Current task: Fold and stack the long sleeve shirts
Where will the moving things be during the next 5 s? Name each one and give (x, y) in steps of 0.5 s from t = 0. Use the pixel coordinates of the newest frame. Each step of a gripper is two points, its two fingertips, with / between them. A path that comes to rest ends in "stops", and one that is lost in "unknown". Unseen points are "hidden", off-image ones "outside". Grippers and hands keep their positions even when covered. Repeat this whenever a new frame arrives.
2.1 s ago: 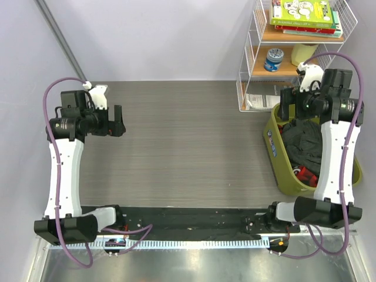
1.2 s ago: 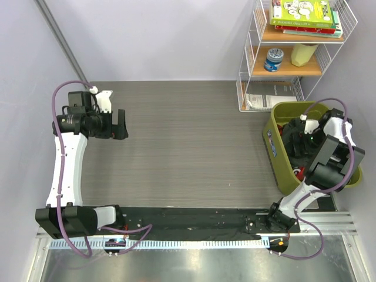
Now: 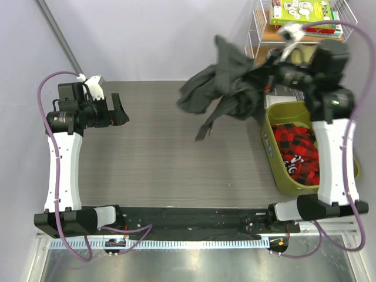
dark pinstriped long sleeve shirt: (226, 89) (175, 145) (164, 157) (167, 156) (169, 154) (172, 152) (176, 152) (178, 152) (179, 152) (175, 148) (165, 138)
robot's left gripper: (107, 120)/(128, 117) (110, 125)/(130, 125) (117, 146)/(132, 146) (108, 151)/(124, 145) (115, 148)/(131, 144) (126, 143)/(126, 143) (137, 113)/(150, 119) (158, 133)/(159, 135) (140, 128)/(148, 140) (162, 134)/(163, 137) (124, 112)/(136, 124)
robot's right gripper: (241, 75)/(242, 75) (226, 104)/(232, 103) (180, 150)/(186, 139) (152, 164)/(159, 152) (160, 145)/(160, 145) (188, 115)/(188, 115) (176, 130)/(176, 130) (180, 134)/(180, 133) (193, 128)/(195, 126) (204, 124)/(204, 124) (220, 117)/(228, 114)

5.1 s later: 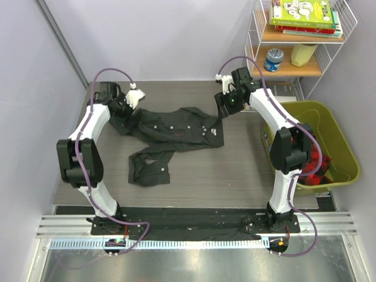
dark pinstriped long sleeve shirt: (164, 137) (164, 138) (163, 138) (165, 137) (170, 139) (169, 147) (169, 147) (176, 144) (183, 141) (185, 140) (188, 137)
robot's left gripper: (125, 114)/(138, 126) (130, 150)/(142, 160) (127, 163)/(130, 165) (135, 141)/(135, 141) (165, 154)/(165, 155) (166, 167)/(166, 173) (126, 138)/(135, 143) (114, 146)/(121, 154) (126, 157)/(130, 168) (130, 148)/(137, 158) (134, 135)/(141, 145)
robot's right gripper: (219, 118)/(228, 114) (196, 147)/(203, 138) (182, 150)/(187, 142) (188, 150)/(195, 140) (210, 139)/(220, 123) (205, 173)/(211, 157) (189, 185)/(189, 165) (195, 155)/(195, 155) (219, 132)/(219, 132) (220, 123)/(220, 123) (222, 116)/(222, 116)

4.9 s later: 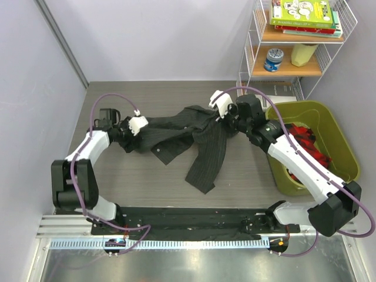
dark pinstriped long sleeve shirt: (188, 139) (188, 134) (188, 132) (189, 130) (188, 125) (185, 119) (181, 106) (187, 105) (185, 135) (167, 150) (162, 155)
robot's left gripper: (131, 135)/(138, 147) (132, 125)/(140, 131) (133, 146)/(141, 154) (133, 138)/(137, 142) (127, 120)/(127, 120) (121, 128)/(121, 128) (95, 93)/(95, 93) (46, 99)/(46, 100) (70, 75)/(70, 75) (93, 96)/(112, 101) (109, 127)/(125, 132)
robot's right gripper: (222, 120)/(222, 120) (218, 108)/(218, 108) (218, 104)/(218, 104) (221, 102)/(221, 102) (222, 95)/(222, 95) (222, 94)/(222, 94) (230, 60)/(230, 60) (309, 33)/(309, 33) (242, 32)/(242, 32) (200, 82)/(213, 69) (218, 114)/(230, 104)

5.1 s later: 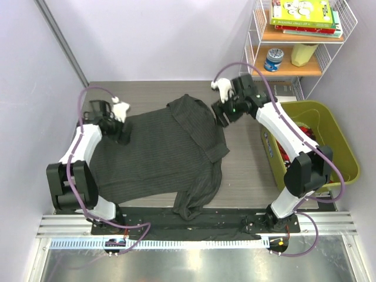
dark pinstriped long sleeve shirt: (162, 155) (159, 150) (159, 148) (159, 147) (159, 147) (159, 149) (168, 161) (172, 162) (170, 159) stops
robot's left gripper: (115, 135)/(129, 141) (120, 140)/(129, 144) (126, 129)/(138, 135) (185, 191)/(178, 211) (193, 214)/(182, 229) (196, 211)/(196, 211) (204, 202)/(194, 218) (146, 154)/(151, 164) (123, 152)/(130, 157) (125, 138)/(131, 144) (124, 130)/(133, 138)
robot's right gripper: (219, 124)/(229, 116) (223, 155)/(227, 152) (220, 145)/(226, 143) (217, 158)/(224, 157) (215, 164)/(222, 164) (217, 167)/(217, 167) (222, 160)/(224, 160) (225, 145)/(231, 144) (226, 157)/(231, 156) (224, 146)/(230, 145) (223, 144)/(229, 143)

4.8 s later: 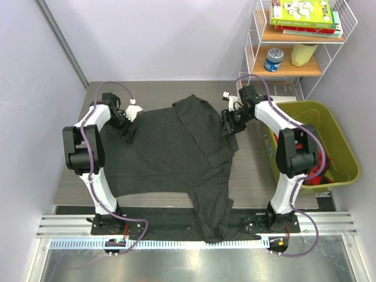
robot's left gripper: (125, 135)/(133, 142) (124, 130)/(132, 138) (121, 128)/(130, 136) (107, 111)/(118, 117) (103, 103)/(110, 110) (106, 109)/(110, 113) (108, 113)/(108, 113) (107, 103)/(107, 103) (101, 116)/(101, 116) (100, 128)/(100, 128) (100, 142)/(101, 148)
robot's right gripper: (222, 137)/(228, 135) (223, 149)/(229, 148) (223, 148)/(223, 148) (209, 83)/(209, 83) (204, 59)/(204, 59) (204, 59)/(204, 59) (204, 57)/(204, 57) (205, 56)/(205, 56) (212, 72)/(212, 72) (213, 108)/(213, 108) (213, 130)/(213, 130)

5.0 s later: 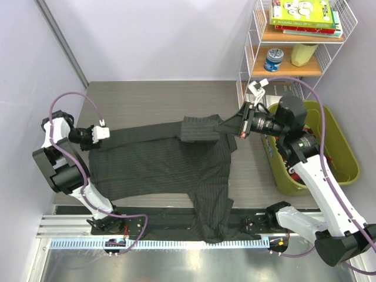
robot's left gripper: (100, 142)/(101, 147) (99, 126)/(104, 142) (120, 109)/(133, 129) (165, 124)/(173, 149) (183, 128)/(188, 144) (181, 143)/(181, 143) (173, 172)/(173, 186) (168, 172)/(165, 187) (170, 164)/(167, 178) (170, 163)/(169, 172) (170, 162)/(170, 163)
robot's right gripper: (215, 127)/(215, 127) (199, 133)/(200, 133) (190, 123)/(190, 123) (189, 124)/(189, 124) (190, 128)/(190, 128) (198, 130)/(202, 130) (211, 129)/(216, 128) (206, 134)/(211, 134) (208, 132)/(214, 133) (210, 129)/(218, 131) (211, 129)/(212, 129)

